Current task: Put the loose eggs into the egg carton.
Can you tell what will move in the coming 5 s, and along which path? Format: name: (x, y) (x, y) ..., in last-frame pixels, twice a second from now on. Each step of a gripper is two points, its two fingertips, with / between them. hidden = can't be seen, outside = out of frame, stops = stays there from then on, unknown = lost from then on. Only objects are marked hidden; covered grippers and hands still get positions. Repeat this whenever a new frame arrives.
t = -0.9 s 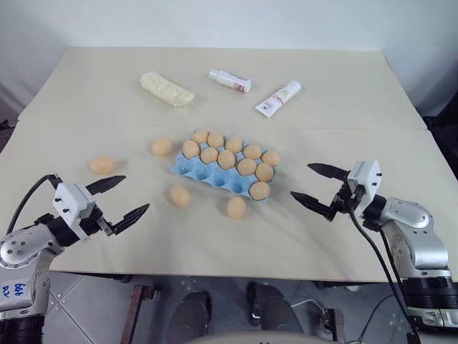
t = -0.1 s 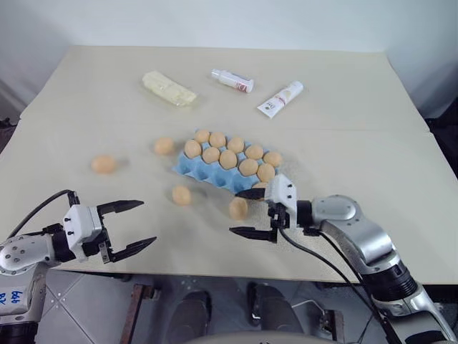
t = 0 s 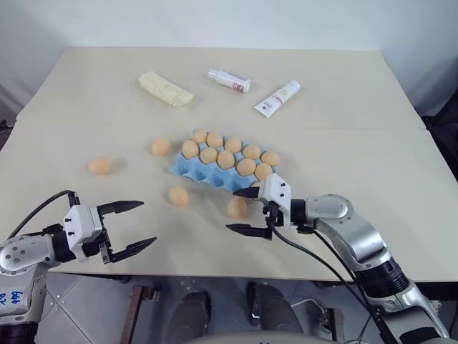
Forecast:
brown egg: (237, 208) (235, 210) (233, 211) (231, 199) (234, 191) (237, 184) (239, 184) (240, 184) (243, 183) stops
brown egg: (179, 196) (179, 196) (179, 196) (179, 196) (179, 195) (180, 195) (182, 195) (182, 197) (223, 166) (222, 173) (225, 175)
left gripper: (144, 202)/(157, 237) (142, 200)/(156, 235) (141, 199)/(156, 232) (139, 200)/(155, 231) (132, 202)/(150, 230) (124, 205)/(145, 230) (164, 183)/(185, 206) (188, 186)/(200, 199) (228, 154)/(240, 171) (187, 159)/(206, 184) (112, 181)/(141, 195)
right gripper: (233, 193)/(225, 225) (226, 196)/(221, 224) (219, 199)/(216, 223) (226, 189)/(221, 214) (255, 190)/(247, 220) (284, 192)/(272, 226) (284, 189)/(271, 225) (278, 188)/(265, 224) (280, 186)/(264, 221) (276, 185)/(260, 220) (263, 173)/(247, 206)

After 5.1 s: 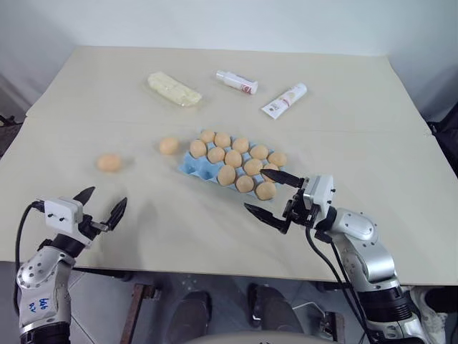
brown egg: (169, 145) (169, 145) (165, 145) (168, 130) (199, 160) (203, 170) stops
brown egg: (109, 163) (109, 163) (105, 165) (107, 164) (104, 165) (103, 165) (105, 164) (102, 164) (100, 163) (104, 153) (185, 160)
left gripper: (95, 186)/(127, 197) (144, 128)/(172, 138) (162, 138)/(182, 143) (172, 118)/(184, 127) (195, 145)/(207, 161) (135, 151)/(160, 171) (59, 194)/(95, 196) (74, 176)/(108, 179) (89, 158)/(120, 161) (96, 147)/(120, 152) (186, 150)/(199, 166)

